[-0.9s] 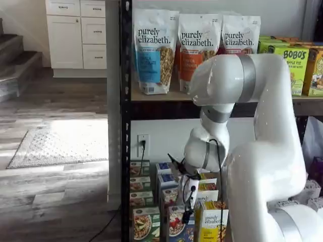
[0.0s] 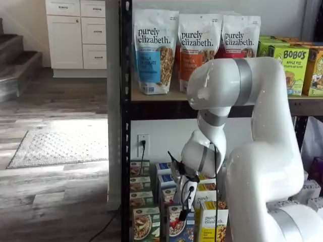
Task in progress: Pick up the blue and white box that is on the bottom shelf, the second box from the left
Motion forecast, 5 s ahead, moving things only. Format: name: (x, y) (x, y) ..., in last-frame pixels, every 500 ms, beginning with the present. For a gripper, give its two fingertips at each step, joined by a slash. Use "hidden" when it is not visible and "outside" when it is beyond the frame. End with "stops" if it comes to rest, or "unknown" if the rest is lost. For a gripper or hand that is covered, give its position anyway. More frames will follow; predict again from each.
robot gripper: (182, 221)/(181, 214) (183, 218)/(182, 212) (183, 218)/(182, 212) (182, 221)/(181, 213) (182, 223)/(181, 215) (183, 224)/(182, 216) (184, 226)/(183, 217) (184, 225)/(183, 217) (184, 225)/(183, 218) (185, 225)/(183, 219) (185, 227)/(184, 221)

